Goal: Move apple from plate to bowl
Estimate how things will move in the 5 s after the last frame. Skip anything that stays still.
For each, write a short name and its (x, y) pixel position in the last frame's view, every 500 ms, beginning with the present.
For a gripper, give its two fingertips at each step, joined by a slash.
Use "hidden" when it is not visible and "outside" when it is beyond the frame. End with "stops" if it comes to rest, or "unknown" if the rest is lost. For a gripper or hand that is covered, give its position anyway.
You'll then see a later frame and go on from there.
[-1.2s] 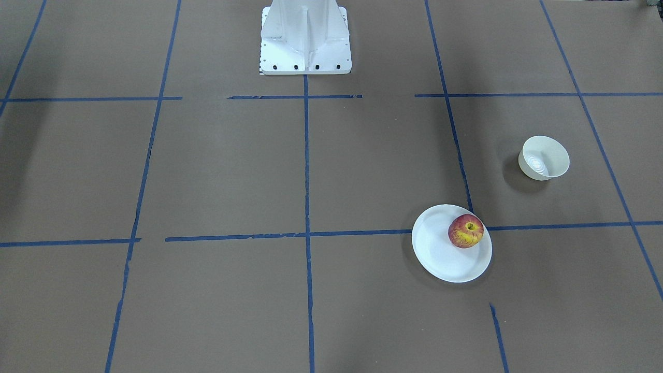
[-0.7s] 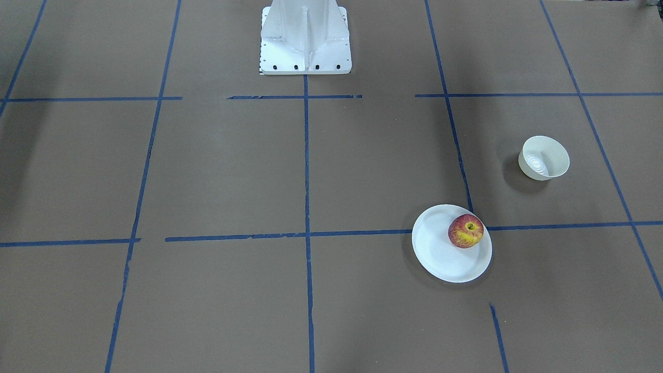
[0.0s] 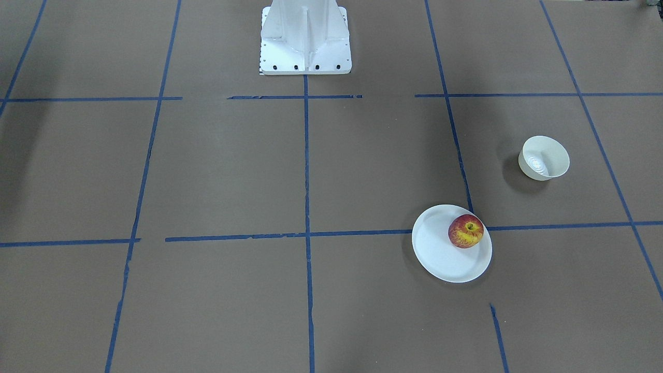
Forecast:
red and yellow apple: (466, 231) (466, 231) (466, 231) (466, 231) (465, 232) (477, 228) (497, 221) (521, 205) (534, 185) (543, 169) (551, 156)
robot's left gripper: outside (653, 176)/(609, 171) (534, 220)/(495, 218) (493, 227)/(456, 228) (480, 227)/(445, 227) (480, 228)/(446, 229) (490, 233)/(463, 235) (532, 202)/(503, 201) (591, 143)/(562, 142) (584, 150)/(559, 151) (560, 154)/(536, 156)

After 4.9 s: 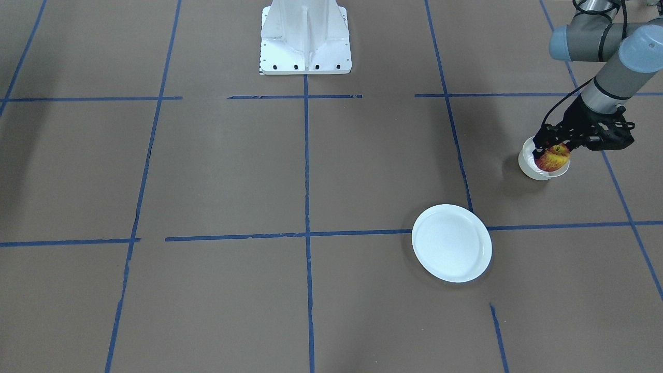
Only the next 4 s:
robot's left gripper: (561, 154)/(537, 156) (559, 154)/(535, 156) (564, 151)/(533, 153) (606, 146)/(571, 143) outside outside stops

